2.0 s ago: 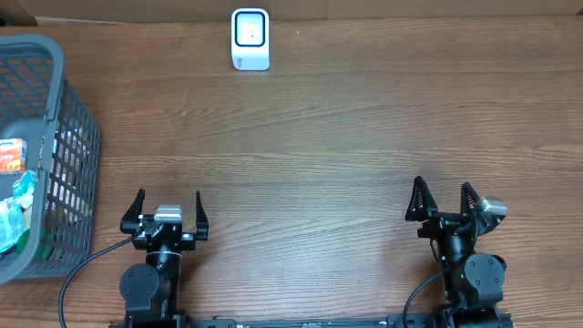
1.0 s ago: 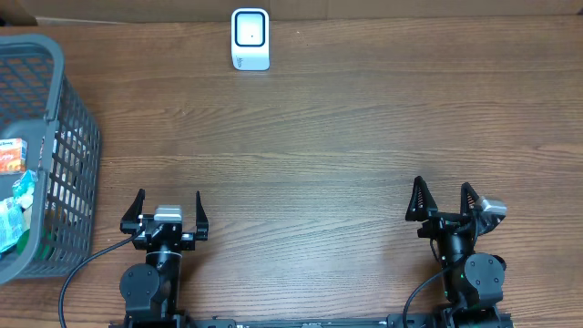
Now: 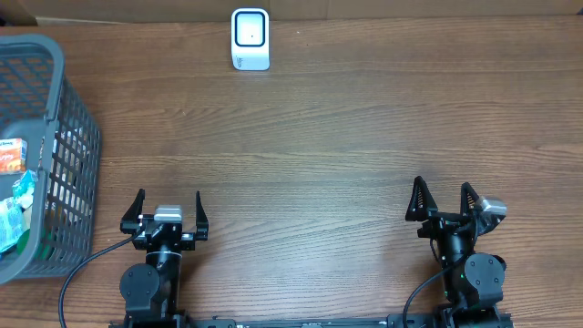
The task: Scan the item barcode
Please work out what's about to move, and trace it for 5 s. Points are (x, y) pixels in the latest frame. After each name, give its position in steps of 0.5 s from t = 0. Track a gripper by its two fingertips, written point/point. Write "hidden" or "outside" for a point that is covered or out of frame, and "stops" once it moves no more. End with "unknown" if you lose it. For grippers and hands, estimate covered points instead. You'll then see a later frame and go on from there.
robot's left gripper: (144, 191)/(196, 193) (144, 191)/(196, 193) (144, 191)/(196, 193) (143, 190)/(195, 192) (144, 191)/(196, 193) (144, 190)/(196, 192) (131, 167)/(190, 172) (142, 125)/(197, 129) outside/(38, 126) outside/(8, 189) (1, 260)/(34, 220)

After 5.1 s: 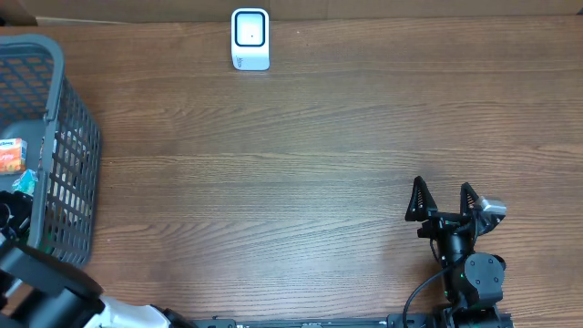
green-lidded jar: (36, 243) (36, 243) (20, 227) (58, 204) (140, 181) (221, 159) (254, 150) stops
robot's left gripper: (6, 262)/(38, 223) (29, 268)/(53, 237) (23, 260)/(44, 234) outside (169, 99)/(204, 91) (235, 141)/(264, 140) (239, 146)/(269, 145) (236, 142)/(269, 139) (70, 96)/(116, 68) outside outside/(20, 158)

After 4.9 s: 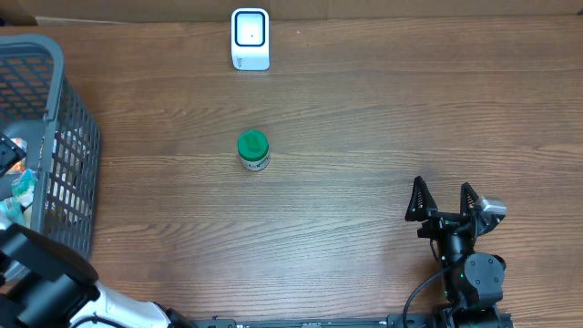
small teal tissue pack: (25, 187) (25, 187) (13, 184) (103, 111) (202, 117) (251, 144) (299, 171) (317, 181) (322, 183) stops
robot's left gripper: outside/(15, 156) (25, 192)/(39, 182) (7, 172)/(8, 170) (61, 73)/(63, 72) (232, 109)/(234, 109) (303, 145)/(305, 146) (300, 157)/(318, 162) (276, 134)/(307, 140) (207, 99)/(250, 96) (101, 93)/(149, 76) (9, 94)/(60, 64)

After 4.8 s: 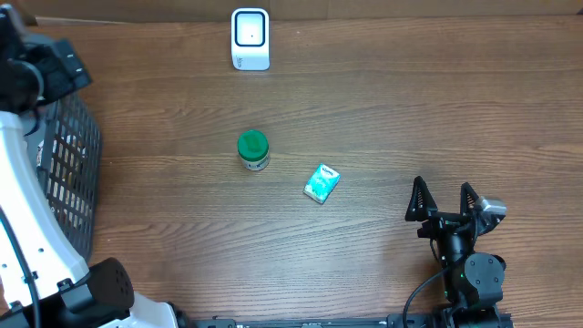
cream and brown snack bag: (56, 182) (56, 182) (56, 182) (56, 182) (56, 182) (56, 182) (56, 182) (56, 182) (56, 182) (45, 172) (34, 162)
robot's left gripper: (29, 95)/(79, 68) outside/(50, 56) outside/(31, 69) outside/(26, 72) outside/(25, 73) outside/(25, 75) outside/(14, 138) (42, 188)/(72, 169) (52, 191)/(76, 177) (65, 185)/(66, 185) (49, 173)/(49, 173)

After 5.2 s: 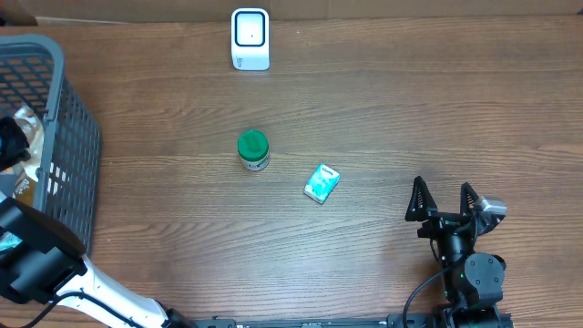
cream and brown snack bag: (29, 159) (20, 133) (11, 107) (129, 82) (257, 126) (337, 146) (365, 149) (358, 151) stops
robot's left gripper: (26, 155)/(26, 155) outside outside (134, 79)/(134, 79) (265, 121)/(265, 121) (336, 145)/(336, 145) (369, 133)/(369, 133) (357, 139)/(374, 148) (310, 98)/(339, 108) (38, 80)/(72, 63) outside/(8, 110)

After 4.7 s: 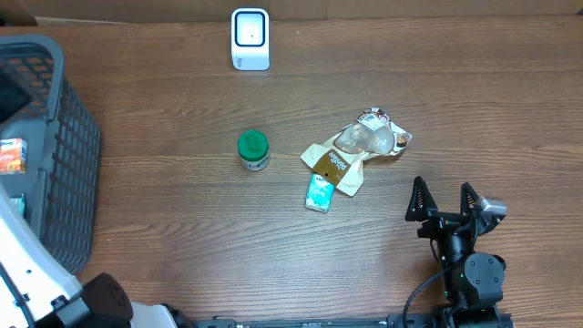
small orange tissue pack: (10, 156) (10, 156) (10, 156) hidden hidden hidden (51, 44) (151, 80) (288, 130) (297, 144) (292, 163)
robot's left gripper: outside/(13, 87) outside/(26, 118) outside/(29, 137) (7, 161)/(40, 153) (2, 165)/(26, 160) (26, 155)/(27, 155) outside (226, 114)/(226, 114) (277, 137)/(278, 137) (293, 146)/(293, 146) (283, 139)/(304, 143)

